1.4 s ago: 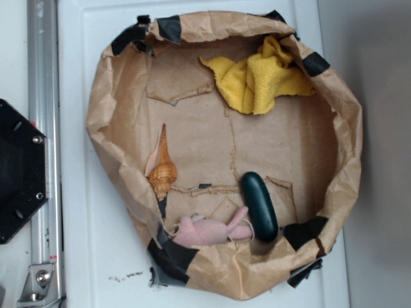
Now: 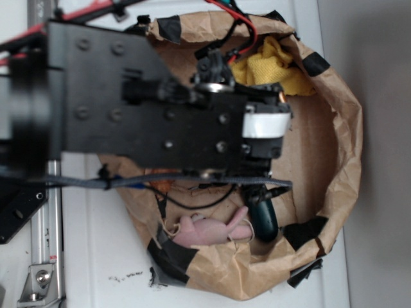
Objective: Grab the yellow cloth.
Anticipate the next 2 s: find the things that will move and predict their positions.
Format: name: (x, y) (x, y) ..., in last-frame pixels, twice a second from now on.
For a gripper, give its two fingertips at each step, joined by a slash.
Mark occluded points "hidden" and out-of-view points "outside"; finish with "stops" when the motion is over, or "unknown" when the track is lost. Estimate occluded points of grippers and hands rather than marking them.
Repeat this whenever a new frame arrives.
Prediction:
yellow cloth: (260, 78) (260, 78) (260, 81) (257, 126) (256, 153)
robot gripper: (217, 160)/(217, 96) (260, 119)/(251, 59) (265, 95)/(261, 76) (246, 118)/(244, 101) (234, 132)/(234, 116)

